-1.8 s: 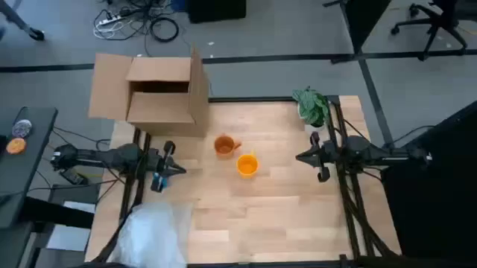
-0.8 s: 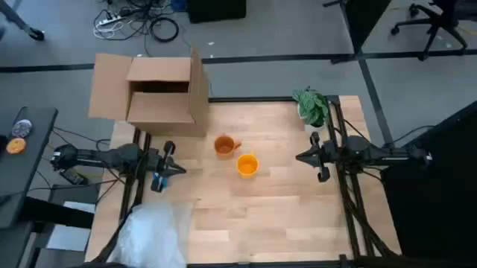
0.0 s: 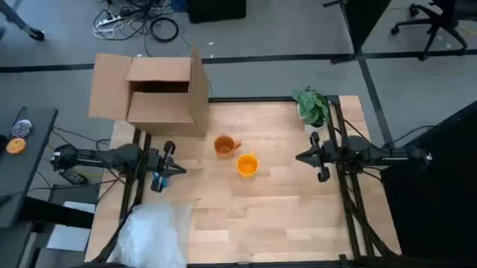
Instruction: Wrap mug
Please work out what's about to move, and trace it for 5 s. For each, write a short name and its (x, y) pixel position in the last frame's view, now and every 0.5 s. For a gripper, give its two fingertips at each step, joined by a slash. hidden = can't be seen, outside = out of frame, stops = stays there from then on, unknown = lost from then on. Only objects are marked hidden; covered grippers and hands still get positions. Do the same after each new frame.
left gripper: (186, 170)/(186, 172) (186, 170)/(186, 172) (186, 170)/(186, 172) (186, 170)/(186, 172) (185, 167)/(185, 169) (182, 162)/(182, 163) (179, 157)/(179, 158) (207, 171)/(207, 173) (211, 193)/(211, 195) (183, 196)/(180, 200) (175, 215)/(168, 222)
right gripper: (295, 156)/(295, 158) (295, 156)/(295, 158) (295, 156)/(295, 158) (295, 156)/(295, 158) (298, 152)/(298, 154) (302, 146)/(302, 148) (306, 139)/(306, 141) (301, 144)/(301, 146) (291, 166)/(291, 168) (282, 165)/(284, 173) (280, 158)/(281, 169)

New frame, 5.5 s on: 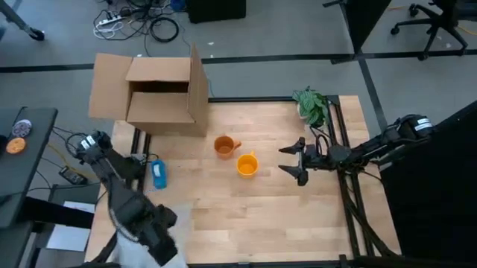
large bubble wrap sheet: (153, 237) (153, 238) (177, 224) (204, 210) (216, 208) (225, 205) (230, 203) (232, 202) (235, 201) (236, 202) (234, 209)
small bubble wrap sheet: (148, 237) (148, 238) (162, 227) (179, 216) (188, 214) (188, 214) (188, 214) (190, 212) (193, 209) (196, 201) (201, 189)
left gripper: (167, 234)/(155, 244) (161, 242)/(157, 245) (210, 214)/(209, 217) (265, 183)/(265, 186) (280, 177)/(280, 183) (257, 185)/(254, 200) (227, 207)/(224, 223) (237, 207)/(236, 217) (248, 206)/(247, 211) (248, 210)/(248, 213) (238, 218)/(238, 220)
right gripper: (278, 150)/(278, 166) (278, 152)/(278, 167) (279, 163)/(283, 179) (282, 176)/(289, 192) (286, 183)/(292, 199) (288, 172)/(287, 187) (283, 175)/(284, 191) (285, 186)/(288, 205) (287, 197)/(291, 219) (285, 197)/(287, 218) (280, 189)/(279, 209)

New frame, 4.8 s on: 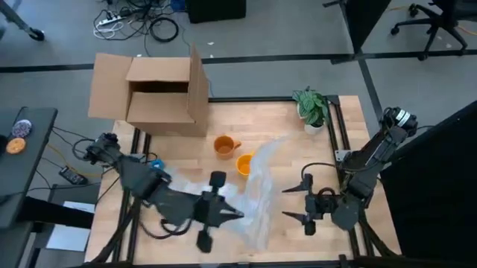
large bubble wrap sheet: (236, 203) (231, 219) (227, 219) (224, 218) (225, 225) (243, 216) (240, 214) (233, 203) (234, 205) (238, 208) (240, 211)
small bubble wrap sheet: (198, 194) (206, 182) (206, 186) (206, 190) (208, 186) (215, 186) (212, 183) (200, 170) stops
left gripper: (244, 214)/(244, 217) (227, 223)/(227, 226) (237, 207)/(236, 214) (247, 191)/(245, 202) (218, 195)/(215, 208) (201, 223)/(195, 234) (195, 229)/(192, 232) (174, 212)/(172, 216) (203, 218)/(199, 230) (237, 215)/(236, 222) (245, 205)/(245, 210)
right gripper: (282, 191)/(282, 212) (277, 185)/(276, 205) (273, 191)/(273, 208) (270, 197)/(270, 211) (270, 204)/(271, 207) (308, 188)/(308, 193) (294, 183)/(291, 197) (290, 186)/(291, 191) (295, 187)/(292, 199) (292, 200)/(298, 219) (290, 209)/(298, 230)

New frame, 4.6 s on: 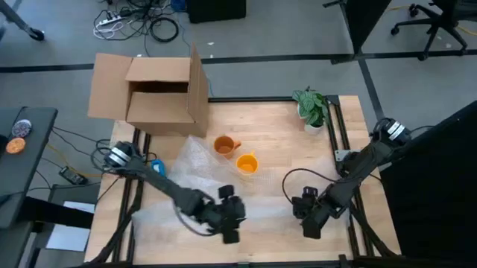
yellow mug: (247, 165) (249, 162) (251, 159) stops
large bubble wrap sheet: (238, 208) (240, 212) (241, 215) (243, 218) (241, 222) (239, 226) stops
left gripper: (244, 214)/(244, 220) (245, 203)/(245, 207) (246, 192)/(246, 195) (247, 180)/(247, 183) (240, 204)/(240, 207) (234, 228)/(233, 231) (230, 233)/(229, 237) (229, 228)/(228, 233) (238, 200)/(236, 208) (242, 186)/(240, 196) (240, 185)/(239, 191)
right gripper: (291, 203)/(300, 224) (290, 211)/(297, 232) (288, 220)/(295, 239) (287, 229)/(292, 246) (281, 209)/(282, 223) (275, 189)/(273, 199) (269, 181)/(266, 188) (261, 179)/(260, 183) (249, 186)/(250, 189) stops

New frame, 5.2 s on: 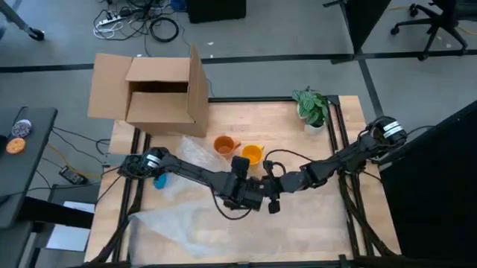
yellow mug: (252, 156) (252, 156) (252, 156) (252, 156) (252, 156) (254, 161) (260, 173) (265, 186) (283, 206) (284, 199) (284, 197)
large bubble wrap sheet: (238, 227) (238, 227) (238, 227) (238, 227) (238, 227) (238, 227) (238, 227) (238, 227) (238, 225) (238, 217) (235, 209)
small bubble wrap sheet: (201, 167) (194, 168) (183, 168) (179, 166) (177, 166) (180, 167) (183, 166) (187, 166) (187, 164) (184, 161) (183, 159)
left gripper: (241, 185)/(240, 188) (232, 174)/(231, 177) (206, 173)/(206, 176) (181, 168)/(181, 171) (167, 165)/(165, 171) (170, 163)/(167, 172) (174, 156)/(171, 166) (177, 149)/(176, 160) (204, 156)/(206, 168) (216, 175)/(217, 181) (226, 187)/(228, 192)
right gripper: (252, 186)/(253, 189) (262, 171)/(262, 176) (280, 173)/(281, 183) (265, 164)/(264, 176) (253, 158)/(251, 171) (251, 162)/(249, 173) (258, 173)/(258, 181) (265, 184)/(266, 190) (283, 206)/(286, 211) stops

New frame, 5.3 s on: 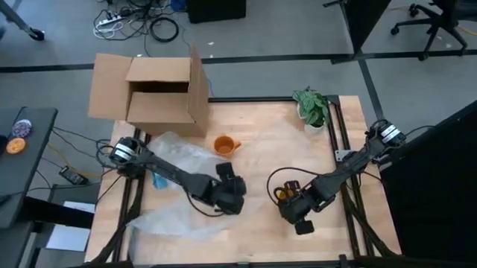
yellow mug: (285, 199) (282, 191) (283, 200) (283, 197) (283, 193) (284, 193) (284, 193) (284, 192) (287, 190) (286, 188) (272, 197)
large bubble wrap sheet: (233, 203) (234, 208) (235, 211) stops
left gripper: (232, 188)/(233, 196) (231, 215)/(229, 225) (234, 220)/(233, 227) (237, 219)/(236, 224) (240, 216)/(239, 220) (249, 212)/(248, 220) (266, 201)/(267, 216) (265, 201)/(266, 214) (251, 201)/(252, 209) (234, 199)/(235, 202) (234, 197)/(235, 200)
right gripper: (285, 205)/(287, 210) (280, 198)/(282, 203) (281, 207)/(283, 211) (280, 203)/(282, 208) (279, 197)/(281, 203) (281, 188)/(284, 202) (286, 178)/(292, 200) (283, 187)/(288, 203) (283, 191)/(287, 201) (284, 193)/(286, 199) (271, 202)/(273, 207)

